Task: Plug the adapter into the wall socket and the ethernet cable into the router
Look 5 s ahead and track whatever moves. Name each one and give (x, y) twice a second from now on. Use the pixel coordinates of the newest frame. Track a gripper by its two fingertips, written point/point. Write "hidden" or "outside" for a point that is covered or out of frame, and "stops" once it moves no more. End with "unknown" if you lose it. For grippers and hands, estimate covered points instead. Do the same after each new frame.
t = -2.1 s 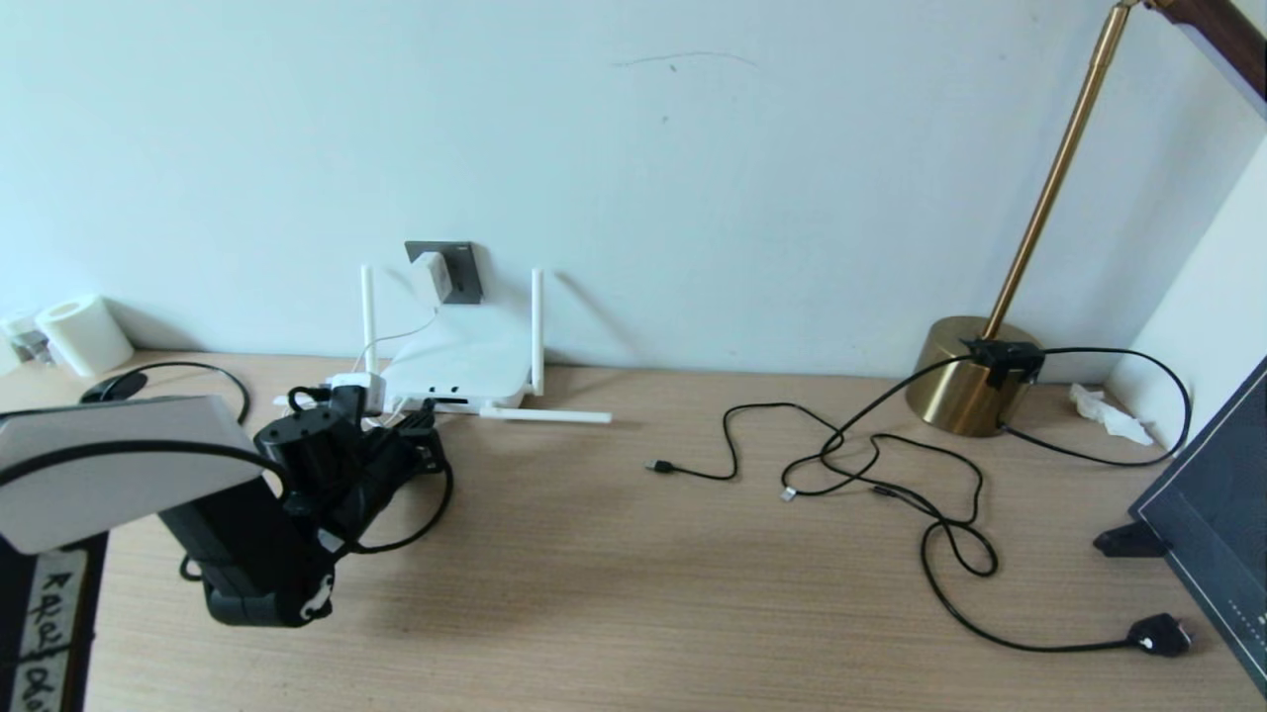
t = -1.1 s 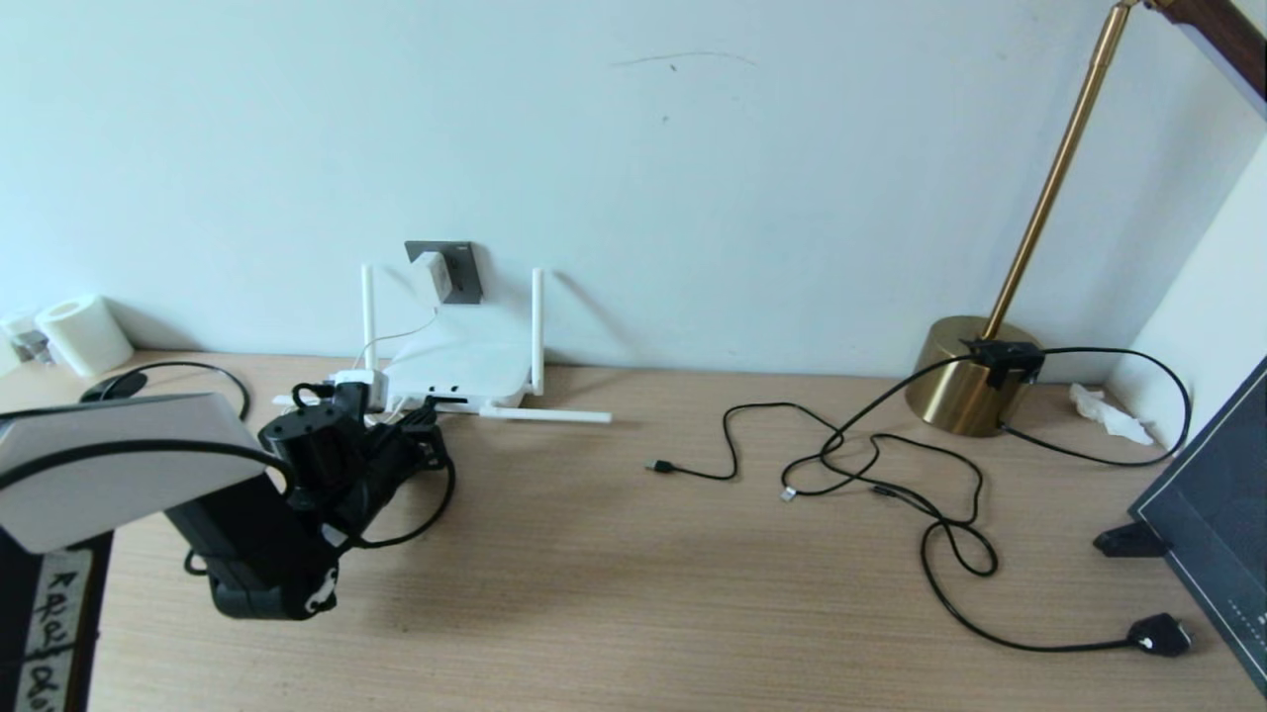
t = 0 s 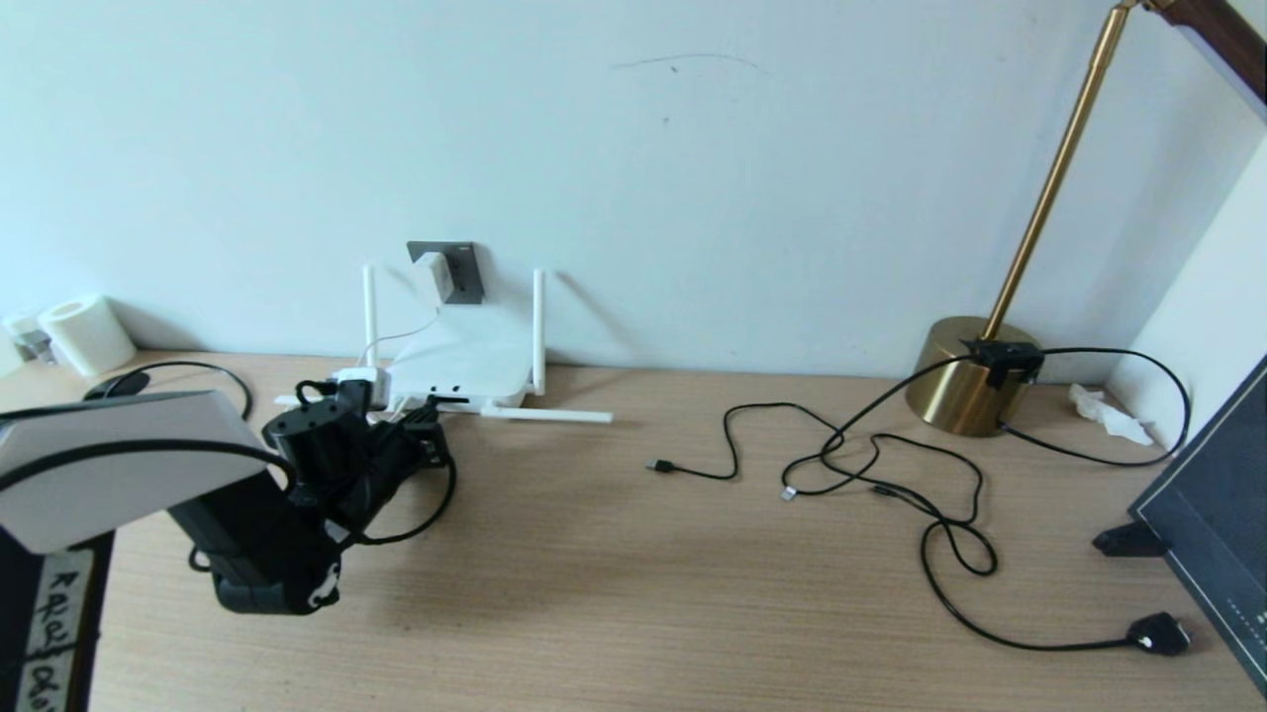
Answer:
robot's left gripper: (423, 410)/(428, 410) (425, 408)/(429, 408) (425, 408)/(430, 408) (417, 407)/(439, 407) (400, 407)/(454, 407) (388, 408)/(457, 409) (359, 398)/(441, 400) (234, 332)/(295, 333) (57, 639)/(62, 639) outside outside

